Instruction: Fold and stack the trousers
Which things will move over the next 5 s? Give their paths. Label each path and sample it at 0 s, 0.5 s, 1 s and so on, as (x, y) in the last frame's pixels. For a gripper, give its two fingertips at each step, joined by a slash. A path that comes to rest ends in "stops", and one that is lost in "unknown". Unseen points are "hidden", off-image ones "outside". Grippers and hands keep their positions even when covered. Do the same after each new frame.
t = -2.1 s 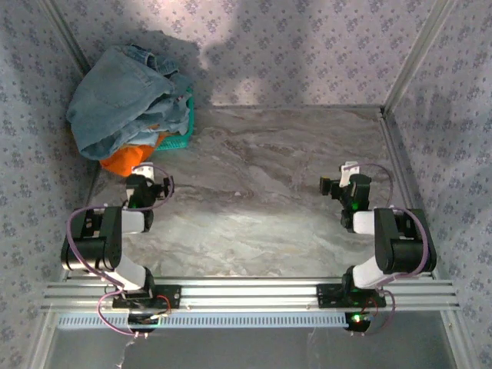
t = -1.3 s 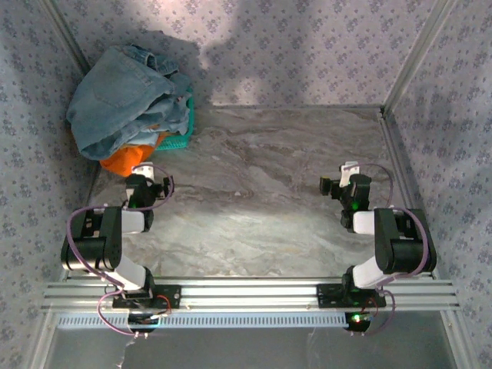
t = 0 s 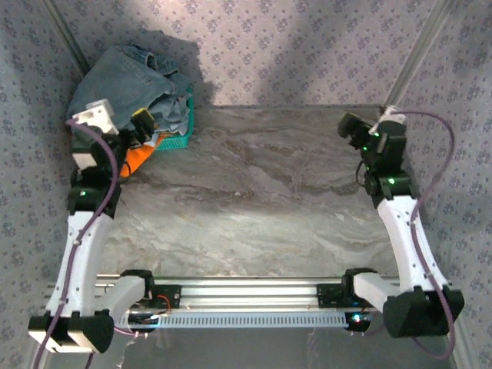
blue denim trousers: (128, 98) (128, 98) (127, 98) (136, 93) (179, 93) (244, 149) (264, 184) stops
robot's left gripper: (112, 122)/(142, 112) (128, 119)/(157, 109) (132, 107)/(156, 110) (143, 102)/(144, 102) (187, 59)/(189, 59) (276, 122)/(277, 123) (197, 184)/(221, 188) (223, 163)/(252, 180) (277, 182)/(294, 205) (291, 210)/(301, 233) (286, 203)/(294, 217)
robot's right gripper: (348, 117)/(374, 129) (315, 147)/(339, 158) (308, 150)/(331, 160) (304, 150)/(326, 159) (307, 153)/(329, 163) (332, 149)/(353, 162) (327, 160)/(348, 175) (335, 171)/(355, 188) (349, 177)/(366, 197) stops

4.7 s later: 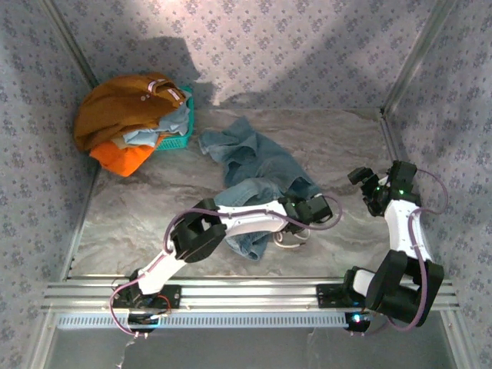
blue denim trousers: (261, 186) (260, 185) (259, 185) (252, 186) (225, 194) (198, 203) (177, 209) (175, 209) (174, 209) (175, 209) (184, 206)
robot's left gripper: (289, 204)/(297, 218) (290, 202)/(300, 223) (302, 200)/(313, 218) (306, 206)/(306, 206) (207, 134)/(207, 134) (117, 190)/(136, 178) (140, 192)/(165, 177) (162, 209)/(186, 195) (155, 213)/(177, 196) (161, 211)/(182, 195) (163, 210)/(184, 194)
robot's right gripper: (352, 177)/(365, 199) (355, 176)/(368, 198) (361, 176)/(372, 199) (360, 175)/(371, 198) (332, 167)/(348, 185) (265, 174)/(287, 182) (240, 209)/(258, 209) (252, 208)/(258, 208) (233, 227)/(242, 222) (226, 243)/(229, 240) (279, 195)/(279, 195)

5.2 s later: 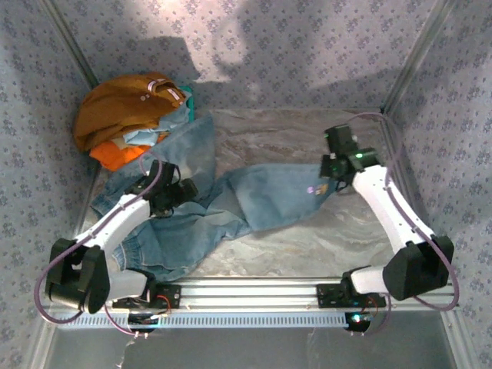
blue denim trousers: (198, 203) (211, 201) (213, 202) (217, 204) (222, 207) (226, 209) (226, 209) (226, 209) (229, 211) (240, 217) (240, 217)
robot's left gripper: (169, 205)/(191, 191) (191, 201)/(215, 194) (205, 208)/(230, 202) (198, 205)/(223, 198) (186, 210)/(211, 201) (156, 228)/(178, 214) (195, 172)/(221, 169) (206, 174)/(219, 176) (213, 166)/(214, 166) (172, 184)/(172, 183) (164, 196)/(164, 196)
robot's right gripper: (333, 170)/(334, 170) (342, 168)/(360, 175) (309, 189)/(309, 189) (332, 205)/(332, 205) (336, 194)/(336, 194) (287, 193)/(287, 193) (295, 189)/(298, 190) (301, 185)/(305, 187) (300, 185)/(303, 186) (274, 183)/(281, 185) (235, 191)/(248, 193)

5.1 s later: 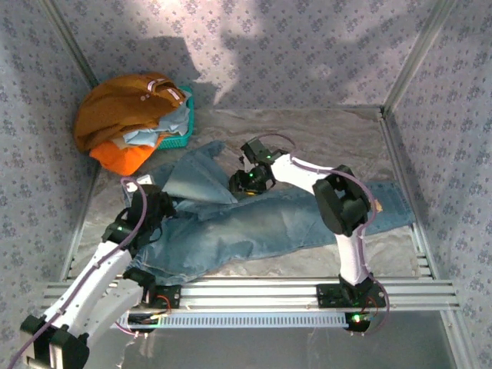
blue denim trousers: (240, 217) (240, 217) (241, 216) (246, 215) (246, 215) (247, 215) (251, 212) (261, 204) (261, 205) (263, 202) (265, 196)
robot's left gripper: (164, 199)/(164, 199) (164, 200)/(164, 200) (179, 195)/(179, 195) (189, 191)/(189, 191) (176, 199)/(177, 199) (176, 202)/(176, 202) (180, 199)/(180, 199) (210, 192)/(233, 185) (168, 202)/(189, 186) (163, 197)/(180, 180) (165, 180)/(184, 166)
robot's right gripper: (232, 190)/(244, 192) (238, 189)/(239, 189) (263, 151)/(263, 151) (251, 123)/(253, 123) (263, 154)/(278, 157) (290, 185)/(297, 187) (310, 160)/(311, 160) (379, 140)/(390, 146) (325, 154)/(328, 155) (313, 167)/(314, 168) (328, 151)/(328, 151)

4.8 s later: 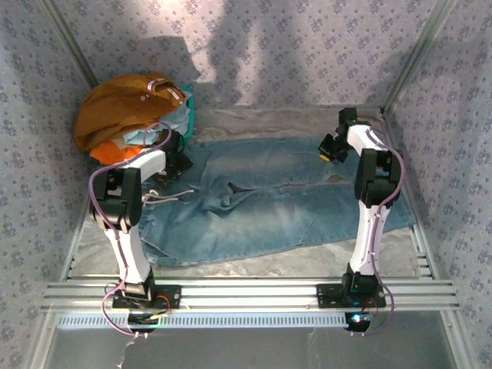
robot's left gripper: (165, 184)/(184, 168) (163, 176)/(185, 163) (164, 211)/(188, 198) (155, 223)/(177, 206) (146, 228)/(166, 208) (162, 196)/(183, 180) (152, 205)/(169, 187) (147, 206)/(164, 187) (159, 190)/(180, 173) (174, 188)/(195, 175) (166, 194)/(189, 181)
robot's right gripper: (324, 156)/(324, 157) (325, 155)/(330, 159) (317, 202)/(317, 202) (336, 211)/(336, 212) (308, 180)/(309, 180) (303, 167)/(303, 167) (301, 179)/(301, 180) (301, 177)/(302, 177) (332, 167)/(332, 167) (336, 173)/(336, 173) (249, 189)/(250, 189)

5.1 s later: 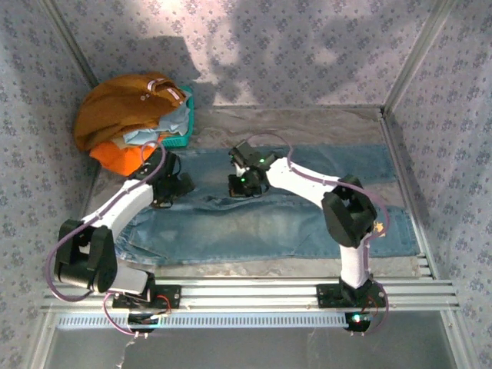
blue denim trousers: (264, 204) (264, 204) (266, 201) (267, 201) (267, 201) (267, 201) (267, 201) (268, 199) (268, 198) (269, 198) (268, 193)
robot's left gripper: (163, 200)/(186, 187) (155, 205)/(178, 190) (157, 195)/(179, 179) (152, 192)/(173, 176) (130, 243)/(149, 220) (137, 266)/(156, 244) (149, 251)/(151, 248) (150, 236)/(150, 236) (152, 222)/(152, 222) (153, 218)/(153, 218) (151, 212)/(151, 212)
robot's right gripper: (235, 194)/(235, 194) (220, 194)/(221, 194) (224, 181)/(226, 182) (226, 178)/(233, 179) (252, 188)/(262, 190) (285, 185)/(299, 190) (297, 186)/(310, 192) (364, 213)/(375, 235) (371, 247)/(376, 270) (371, 252)/(375, 265) (379, 240)/(379, 240)

